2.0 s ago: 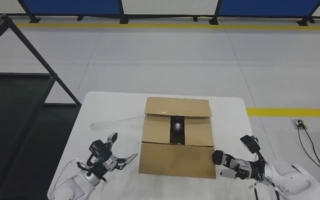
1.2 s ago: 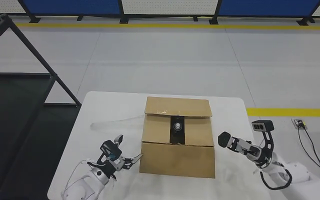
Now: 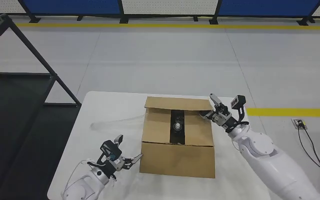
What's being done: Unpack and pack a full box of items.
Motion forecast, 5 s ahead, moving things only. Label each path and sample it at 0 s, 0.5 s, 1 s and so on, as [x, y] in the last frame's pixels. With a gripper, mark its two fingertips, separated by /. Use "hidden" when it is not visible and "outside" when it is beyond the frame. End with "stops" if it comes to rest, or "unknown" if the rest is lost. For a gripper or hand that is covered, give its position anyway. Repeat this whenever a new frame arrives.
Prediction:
cardboard box: [177, 137] [178, 130] [178, 129] [178, 128] [178, 129] [178, 131] [177, 135] [174, 139] [175, 136] [175, 133] [177, 132]
robot's left gripper: [120, 134]/[143, 156] [120, 134]/[143, 156] [120, 134]/[143, 156] [120, 134]/[143, 156] [120, 134]/[143, 156] [120, 134]/[143, 156] [120, 134]/[143, 156] [120, 134]/[143, 156] [122, 136]/[144, 158] [131, 139]/[150, 165] [138, 142]/[156, 170]
robot's right gripper: [212, 93]/[202, 109] [208, 76]/[199, 92] [205, 76]/[197, 92] [198, 63]/[195, 84] [185, 68]/[189, 91] [183, 66]/[186, 89] [180, 72]/[186, 94] [177, 74]/[184, 96] [180, 71]/[184, 93] [181, 70]/[185, 92] [180, 73]/[181, 94]

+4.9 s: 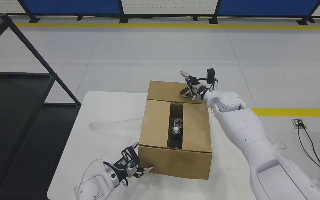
cardboard box: [176, 132] [180, 132] [181, 133] [181, 133] [180, 134] [177, 134] [177, 134] [176, 134] [172, 133] [169, 133] [168, 133]
robot's left gripper: [137, 141]/[155, 169] [140, 142]/[157, 171] [119, 136]/[142, 161] [108, 132]/[133, 155] [104, 130]/[129, 153] [104, 131]/[129, 153] [99, 129]/[125, 149] [96, 129]/[122, 148] [84, 128]/[113, 142] [74, 131]/[104, 143] [92, 127]/[120, 139]
robot's right gripper: [181, 70]/[183, 92] [176, 85]/[181, 103] [172, 92]/[179, 109] [172, 95]/[177, 110] [165, 105]/[174, 120] [163, 99]/[168, 115] [153, 83]/[154, 105] [142, 89]/[148, 110] [129, 92]/[138, 113] [121, 88]/[130, 110] [118, 92]/[127, 113]

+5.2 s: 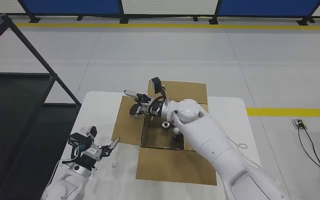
robot's left gripper: [92, 127]/[121, 139] [91, 127]/[120, 139] [91, 127]/[120, 139] [91, 127]/[120, 139] [91, 127]/[120, 139] [91, 127]/[120, 139] [85, 117]/[120, 134] [126, 113]/[154, 142] [159, 120]/[180, 149] [155, 121]/[176, 144] [142, 118]/[165, 132]
robot's right gripper: [126, 90]/[132, 110] [147, 95]/[151, 112] [146, 105]/[152, 122] [132, 99]/[139, 119] [127, 102]/[138, 120] [126, 102]/[139, 120] [140, 93]/[144, 110] [183, 88]/[175, 101] [209, 91]/[194, 103] stops

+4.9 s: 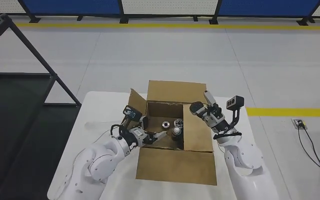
cardboard box: [171, 133] [168, 133] [169, 133] [169, 133] [181, 130] [174, 132] [170, 132] [168, 132] stops
tall black and silver metal part: [177, 133] [177, 133] [177, 133] [177, 133] [185, 131] [180, 133] [177, 133] [175, 133] [173, 133] stops
round silver metal flange: [179, 124] [179, 124] [179, 124] [179, 124] [187, 121] [183, 123] [181, 123] [178, 123] stops
small metal bushing: [166, 125] [166, 125] [166, 125] [166, 125] [174, 125] [170, 125] [167, 125] [165, 125] stops
robot's left gripper: [145, 119]/[167, 134] [123, 113]/[145, 121] [134, 108]/[156, 117] [144, 107]/[167, 117] [156, 113]/[176, 122] [153, 114]/[172, 122] [152, 115]/[171, 124] [156, 117]/[174, 129] [158, 117]/[177, 129] [151, 107]/[172, 124] [166, 108]/[186, 130]
robot's right gripper: [207, 91]/[193, 104] [205, 91]/[191, 104] [204, 93]/[191, 106] [207, 96]/[193, 109] [210, 97]/[195, 109] [218, 96]/[207, 110] [222, 96]/[215, 116] [215, 98]/[211, 117] [213, 98]/[210, 118] [211, 97]/[208, 116] [218, 94]/[212, 114]

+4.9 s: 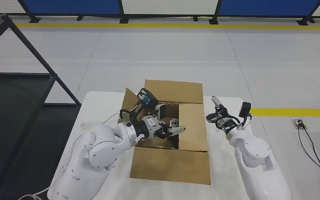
robot's left gripper: [164, 107]/[185, 131] [167, 111]/[185, 126] [170, 120]/[184, 126] [171, 121]/[183, 122] [175, 122]/[186, 121] [178, 125]/[191, 121] [181, 121]/[191, 118] [189, 117]/[199, 116] [205, 118]/[221, 121] [212, 123]/[229, 124] [212, 119]/[228, 120]
robot's right gripper: [214, 95]/[210, 115] [226, 94]/[213, 111] [231, 94]/[212, 109] [237, 96]/[216, 110] [242, 103]/[219, 114] [251, 114]/[223, 121] [233, 117]/[214, 125] [235, 128]/[213, 132] [257, 149]/[222, 143] [261, 147]/[228, 141] [249, 137]/[227, 136]

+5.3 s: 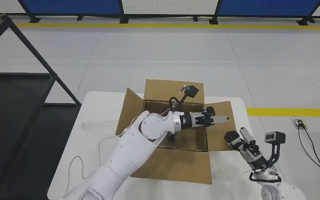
tall black and silver metal part: [172, 133] [172, 133] [172, 133] [172, 133] [172, 133] [172, 133] [172, 133] [170, 132] [167, 132] stops
round silver metal flange: hidden [176, 123] [176, 123] [176, 123] [176, 123] [176, 123] [176, 123] [174, 123] [171, 122] stops
small metal bushing: hidden [162, 125] [162, 125] [162, 125] [162, 125] [162, 125] [162, 125] [160, 125] [157, 124] stops
robot's left gripper: [213, 112]/[228, 119] [177, 104]/[194, 129] [116, 120]/[118, 150] [76, 138]/[59, 171] [70, 135]/[51, 165] [38, 144]/[7, 177] stops
robot's right gripper: [243, 129]/[228, 133] [240, 124]/[228, 133] [227, 125]/[225, 134] [218, 130]/[223, 138] [206, 133]/[216, 135] [202, 113]/[217, 122] [202, 111]/[214, 122] [195, 108]/[207, 118] [168, 124]/[187, 121] [153, 126]/[178, 122] [151, 135]/[176, 126]

